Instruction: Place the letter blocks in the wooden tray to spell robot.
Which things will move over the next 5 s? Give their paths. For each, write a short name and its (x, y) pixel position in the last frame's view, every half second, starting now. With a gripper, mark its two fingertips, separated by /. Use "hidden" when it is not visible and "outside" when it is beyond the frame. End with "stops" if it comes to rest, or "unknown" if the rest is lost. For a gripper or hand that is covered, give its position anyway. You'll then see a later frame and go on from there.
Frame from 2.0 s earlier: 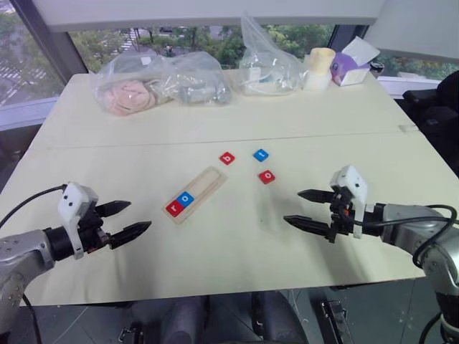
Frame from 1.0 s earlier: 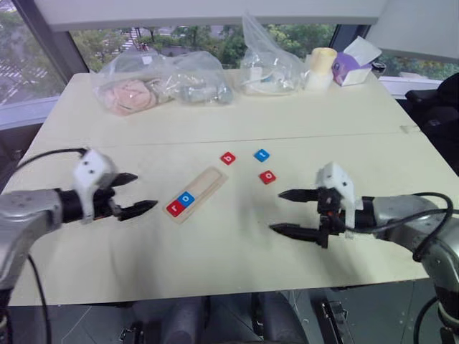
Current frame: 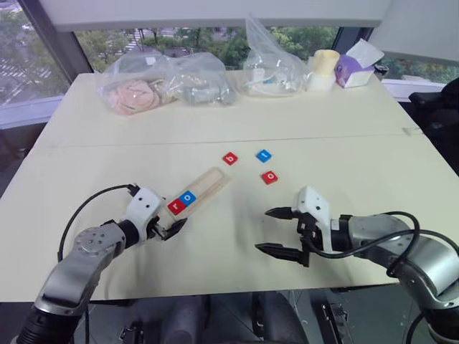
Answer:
wooden tray: (197, 195) (199, 195) (200, 194) (197, 194) (213, 201) (232, 208) (227, 208) stops
red letter r block: (176, 206) (178, 206) (179, 206) (176, 204) (190, 204) (207, 201) (202, 205) stops
blue letter o block: (187, 198) (189, 197) (190, 197) (187, 196) (203, 201) (221, 203) (215, 205) stops
red letter b block: (230, 158) (232, 159) (233, 159) (231, 159) (232, 159) (234, 159) (226, 159) (226, 159) (222, 159) (289, 153) (312, 201)
left gripper: (166, 199)/(188, 219) (168, 200)/(189, 219) (169, 199)/(193, 216) (169, 199)/(190, 214) (186, 195)/(198, 217) (209, 188)/(209, 217) (194, 189)/(198, 217) (147, 171)/(164, 194) (146, 168)/(166, 188) (194, 160)/(213, 184) (212, 168)/(229, 192)
right gripper: (265, 213)/(255, 245) (265, 211)/(255, 243) (267, 209)/(255, 240) (268, 208)/(255, 238) (276, 208)/(262, 237) (288, 209)/(271, 236) (267, 153)/(244, 168) (229, 149)/(214, 164) (222, 153)/(214, 160) (291, 148)/(281, 154) (315, 192)/(303, 200)

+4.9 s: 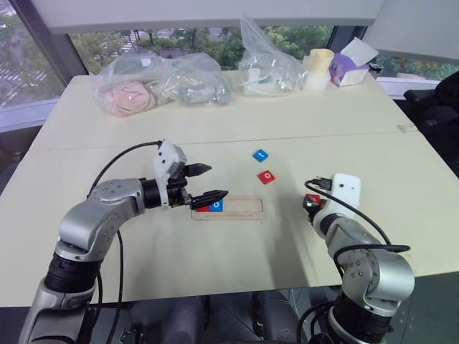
red letter b block: (313, 200) (311, 204) (312, 204) (312, 203) (266, 201) (234, 205) (229, 205) stops
left gripper: (212, 168)/(229, 192) (211, 172)/(226, 198) (198, 189)/(209, 219) (188, 200)/(196, 233) (171, 210)/(182, 242) (163, 216)/(176, 247) (165, 211)/(179, 241) (167, 209)/(181, 238) (169, 205)/(182, 234) (168, 205)/(182, 233) (174, 170)/(192, 197)
right gripper: (313, 193)/(304, 201) (318, 191)/(300, 197) (318, 192)/(304, 209) (315, 194)/(306, 213) (267, 193)/(262, 208) (234, 197)/(231, 212) (229, 197)/(226, 212) (225, 190)/(222, 216) (227, 191)/(222, 219) (221, 196)/(217, 227) (267, 151)/(247, 168)

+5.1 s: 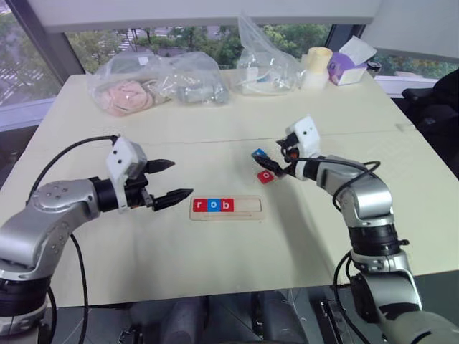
red letter o block: (265, 176) (265, 176) (276, 169) (309, 197) (304, 208) (303, 208) (282, 204) (260, 200) (242, 198) (243, 205) (243, 209)
left gripper: (176, 163)/(194, 190) (191, 173)/(206, 202) (197, 178)/(210, 207) (217, 196)/(228, 227) (211, 195)/(221, 226) (192, 207)/(198, 244) (190, 206)/(197, 242) (188, 205)/(196, 239) (186, 204)/(196, 236) stops
right gripper: (276, 142)/(253, 156) (265, 168)/(250, 181) (275, 162)/(267, 171) (311, 189)/(300, 202) (317, 177)/(295, 187) (313, 197)/(308, 229) (287, 195)/(284, 220) (262, 192)/(259, 212) (241, 191)/(238, 206) (240, 189)/(238, 212) (241, 185)/(240, 214)

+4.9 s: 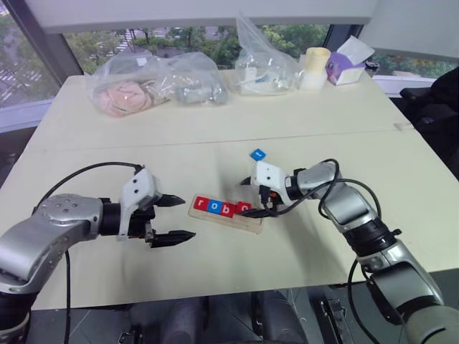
blue letter t block: (257, 155) (257, 155) (257, 155) (257, 155) (257, 155) (257, 155) (256, 155) (254, 155) (258, 159) (276, 181) (295, 204)
left gripper: (186, 202)/(196, 234) (187, 201)/(198, 233) (187, 200)/(198, 231) (188, 200)/(198, 232) (188, 201)/(199, 232) (188, 199)/(199, 230) (184, 185)/(199, 213) (181, 171)/(198, 196) (182, 165)/(201, 189) (192, 173)/(207, 200) (202, 182)/(213, 211)
right gripper: (240, 184)/(240, 214) (243, 189)/(239, 218) (238, 200)/(232, 230) (237, 193)/(230, 223) (239, 200)/(232, 229) (240, 200)/(233, 229) (245, 180)/(238, 201) (251, 160)/(243, 174) (260, 150)/(251, 159) (287, 159)/(270, 173) (313, 169)/(289, 187)

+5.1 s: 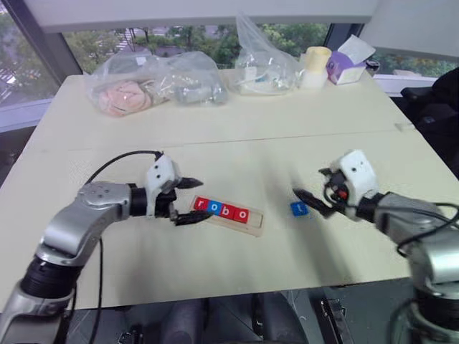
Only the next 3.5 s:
blue letter t block: (299, 209) (300, 209) (290, 210) (273, 213) (256, 216) (254, 216) (251, 217) (248, 217)
left gripper: (204, 183)/(214, 214) (201, 207)/(205, 243) (200, 212)/(204, 249) (200, 213)/(204, 251) (199, 215)/(204, 252) (199, 214)/(203, 250) stops
right gripper: (318, 171)/(293, 190) (302, 185)/(297, 213) (288, 197)/(287, 224) (274, 203)/(271, 224) (260, 209)/(255, 224) (258, 206)/(251, 226) (253, 203)/(245, 229) (251, 194)/(243, 224)

